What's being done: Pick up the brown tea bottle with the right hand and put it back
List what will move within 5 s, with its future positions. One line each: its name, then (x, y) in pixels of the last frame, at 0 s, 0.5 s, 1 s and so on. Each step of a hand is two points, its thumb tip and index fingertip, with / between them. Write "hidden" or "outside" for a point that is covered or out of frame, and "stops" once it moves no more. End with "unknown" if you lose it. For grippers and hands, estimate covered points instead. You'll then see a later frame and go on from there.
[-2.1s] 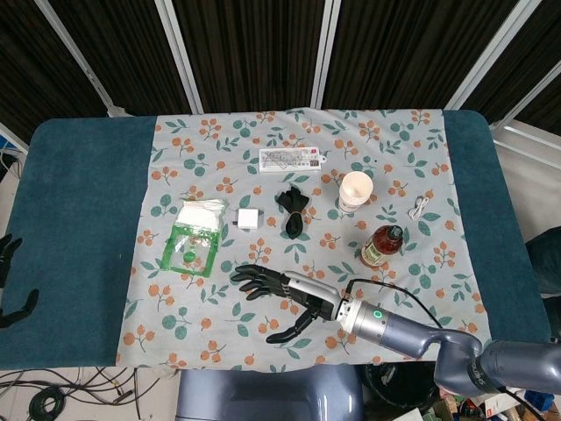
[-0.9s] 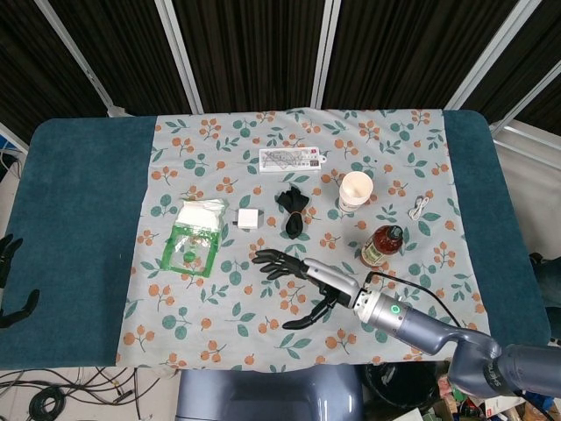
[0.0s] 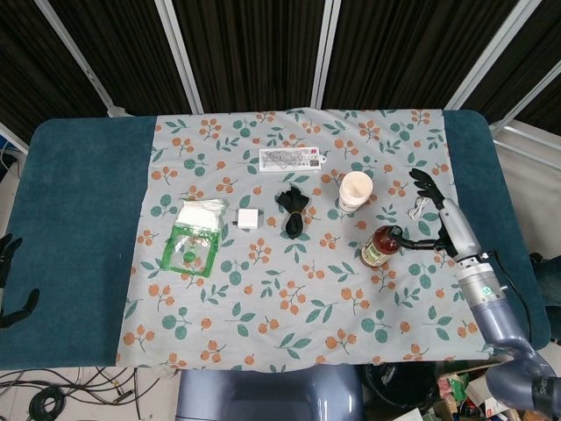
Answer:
brown tea bottle: (381, 246) (381, 246) (381, 246) (381, 246) (380, 246) (379, 246) (379, 239) (364, 242) (359, 230) (333, 243) (352, 224)
right robot hand: (389, 235)/(411, 170) (394, 253)/(414, 196) (382, 260)/(402, 205) (367, 255)/(388, 203) (359, 252)/(381, 203) (360, 246)/(365, 219) (358, 243)/(358, 231) (360, 259)/(349, 225) (355, 253)/(330, 218) (307, 254)/(305, 233) (332, 232)/(318, 215)

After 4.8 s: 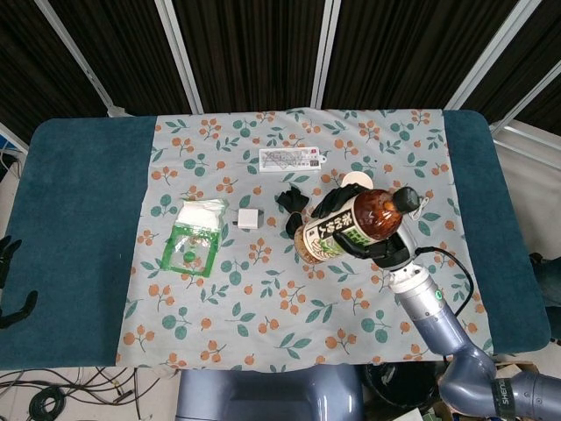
brown tea bottle: (352, 225) (352, 221) (377, 210) (359, 224) (354, 239) (359, 244) (366, 242) (368, 241) (364, 243) (367, 246) (370, 248)
right robot hand: (334, 233)/(316, 216) (330, 230)/(322, 213) (367, 233)/(354, 196) (344, 240)/(342, 206) (334, 251)/(331, 228) (337, 254)/(335, 239) (346, 249)/(347, 236) (349, 243)/(352, 232) (345, 244)/(349, 222) (346, 252)/(363, 207) (367, 266)/(387, 211)

